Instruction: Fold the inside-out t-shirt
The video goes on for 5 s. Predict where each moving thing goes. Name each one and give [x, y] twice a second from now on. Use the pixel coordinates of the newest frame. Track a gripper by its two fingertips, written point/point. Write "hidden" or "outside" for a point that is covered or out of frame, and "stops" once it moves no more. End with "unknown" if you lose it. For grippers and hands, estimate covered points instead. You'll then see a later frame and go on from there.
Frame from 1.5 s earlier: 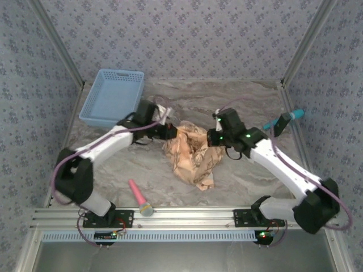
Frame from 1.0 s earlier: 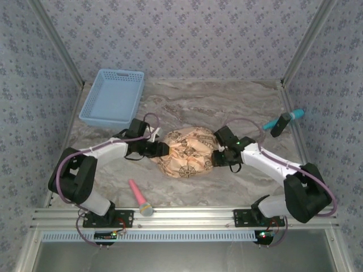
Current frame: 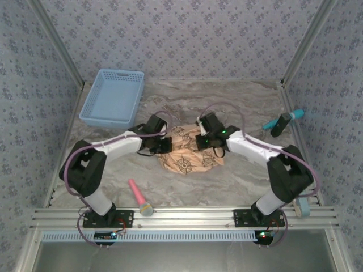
robot's left gripper: [170, 149]/[170, 149] [154, 147]/[161, 145] [171, 141]/[179, 143] [179, 132]/[179, 132] [169, 129]/[172, 128] [162, 139]/[171, 141] [171, 144]/[177, 146] [168, 137]/[176, 140] [168, 145]/[172, 146] [168, 141]/[168, 141] [176, 138]/[176, 138]
robot's right gripper: [200, 141]/[200, 141] [225, 145]/[231, 146] [202, 142]/[212, 140] [202, 137]/[203, 137] [205, 135]/[209, 135] [198, 149]/[207, 148] [198, 144]/[204, 144] [203, 138]/[211, 137] [199, 139]/[208, 138] stops

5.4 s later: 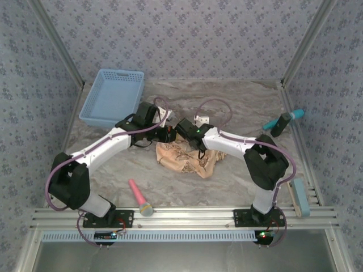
robot's left gripper: [177, 137]/[177, 137] [175, 136]/[175, 136] [174, 135]/[174, 135] [173, 135]/[173, 135] [168, 140]/[168, 140] [183, 153]/[183, 153] [184, 148]/[184, 148] [184, 148]/[184, 148] [183, 148]/[183, 148] [181, 146]/[181, 146] [179, 147]/[180, 147]
robot's right gripper: [202, 138]/[208, 138] [207, 133]/[213, 134] [202, 142]/[209, 144] [206, 137]/[206, 137] [210, 151]/[214, 151] [209, 154]/[219, 157] [215, 154]/[224, 157] [213, 149]/[221, 154] [215, 146]/[219, 148] [208, 144]/[209, 144] [207, 153]/[214, 154]

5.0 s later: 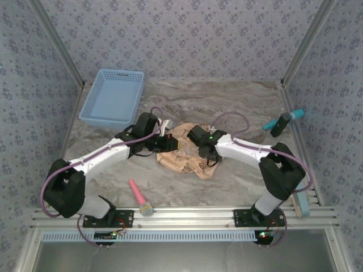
peach patterned t-shirt: [190, 151] [190, 151] [199, 110] [204, 106] [206, 126] [201, 112] [196, 99] [199, 115] [202, 131] [200, 135] [197, 138]
robot's left gripper: [179, 147]/[180, 147] [177, 147]/[177, 147] [171, 74]/[172, 74] [160, 86]/[160, 86] [166, 62]/[166, 62] [166, 22]/[166, 23] [163, 109]/[164, 109] [152, 159]/[162, 162] [182, 144]/[192, 145] [186, 158]/[187, 158] [183, 158]/[189, 160]
robot's right gripper: [207, 153]/[214, 154] [213, 149]/[213, 149] [233, 74]/[233, 74] [247, 85]/[248, 85] [240, 60]/[240, 60] [241, 21]/[242, 21] [226, 103]/[226, 103] [224, 167]/[237, 169] [207, 150]/[216, 149] [216, 143]/[223, 143] [207, 145]/[215, 144]

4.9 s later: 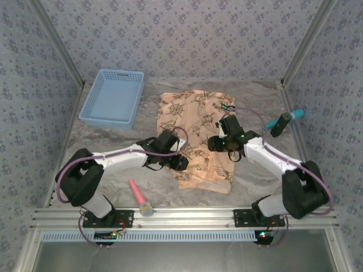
peach patterned t-shirt: [197, 138] [197, 138] [197, 138] [198, 142] [199, 151] [198, 152] [198, 152] [196, 151] stops
robot's left gripper: [180, 163]/[186, 165] [185, 147]/[192, 150] [191, 145]/[199, 150] [198, 147]/[198, 147] [200, 156]/[200, 156] [199, 160]/[199, 160] [198, 162]/[198, 162] [190, 156]/[191, 156] [185, 153]/[190, 154] [190, 158]/[196, 161] [189, 161]/[193, 163]
robot's right gripper: [211, 145]/[219, 145] [203, 154]/[210, 154] [208, 146]/[208, 146] [209, 140]/[209, 140] [219, 147]/[222, 147] [200, 166]/[203, 165] [204, 161]/[211, 160] [200, 155]/[201, 155] [199, 162]/[199, 162] [205, 158]/[213, 157] [201, 156]/[206, 156]

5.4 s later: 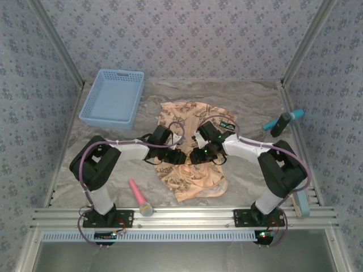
robot's left gripper: [184, 161]/[187, 161] [185, 157]/[187, 158] [185, 139]/[187, 140] [170, 146]/[176, 146] [182, 169]/[186, 169] [188, 167]/[188, 167] [191, 168]/[191, 168] [192, 162]/[193, 162] [192, 154]/[196, 154] [175, 163]/[180, 164] [179, 166]/[179, 167]
robot's right gripper: [193, 161]/[198, 160] [191, 162]/[191, 162] [191, 153]/[191, 153] [190, 173]/[193, 171] [188, 169]/[191, 168] [196, 159]/[196, 159] [191, 174]/[194, 171] [187, 175]/[187, 174] [178, 185]/[181, 179] [186, 178]/[192, 171] [198, 173]/[199, 172]

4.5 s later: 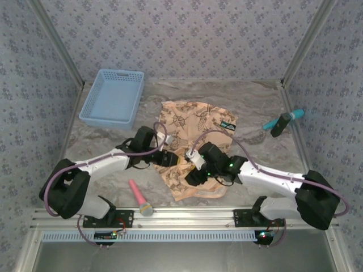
robot's left gripper: [175, 161]/[180, 162] [179, 168]/[179, 168] [178, 154]/[179, 154] [185, 162]/[185, 162] [189, 160]/[189, 160] [187, 152]/[188, 152] [184, 149]/[184, 149] [176, 159]/[181, 156] [174, 165]/[177, 164] [172, 167]/[175, 166] [165, 160]/[169, 158]
robot's right gripper: [186, 178]/[192, 171] [198, 173]/[198, 172] [195, 170]/[196, 169] [189, 172]/[192, 165] [185, 168]/[188, 158] [186, 173]/[186, 173] [190, 193]/[188, 189] [192, 171]/[193, 163] [185, 167]/[187, 158] [182, 165]/[183, 163] [184, 162]/[185, 153]

